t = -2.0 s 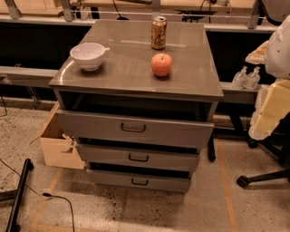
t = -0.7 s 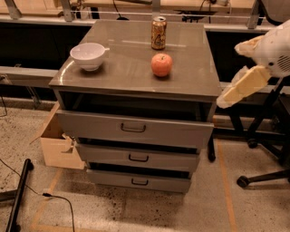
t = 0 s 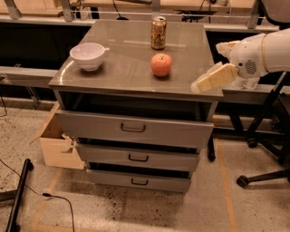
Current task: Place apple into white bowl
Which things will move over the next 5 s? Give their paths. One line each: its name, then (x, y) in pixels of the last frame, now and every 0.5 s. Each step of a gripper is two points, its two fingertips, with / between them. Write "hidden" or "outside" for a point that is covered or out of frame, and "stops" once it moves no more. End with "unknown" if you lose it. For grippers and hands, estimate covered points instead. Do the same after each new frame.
red apple: (162, 65) (162, 65) (162, 65) (162, 65) (162, 65) (162, 65) (162, 65) (162, 63) (163, 60) (148, 50) (129, 44)
robot gripper: (193, 88)/(217, 47) (190, 87)/(215, 47) (181, 83)/(212, 47) (174, 79)/(206, 48) (164, 77)/(196, 48) (157, 76)/(186, 48) (151, 77)/(179, 49) (151, 71)/(171, 51) (151, 66)/(164, 52) (138, 56)/(151, 41) (119, 52)/(130, 35)

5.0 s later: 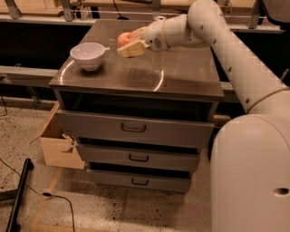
red apple: (129, 44) (123, 42) (116, 40) (110, 38) (102, 34) (95, 31) (87, 31) (82, 34) (81, 37) (86, 50) (87, 54)
robot gripper: (119, 52)/(130, 35) (113, 49)/(124, 33) (107, 47)/(118, 31) (101, 45)/(112, 28) (92, 41)/(104, 25) (84, 37)/(96, 22) (76, 37)/(88, 22) (71, 41)/(83, 25) (70, 43)/(82, 28) (71, 46)/(92, 24) (86, 36)/(108, 17)

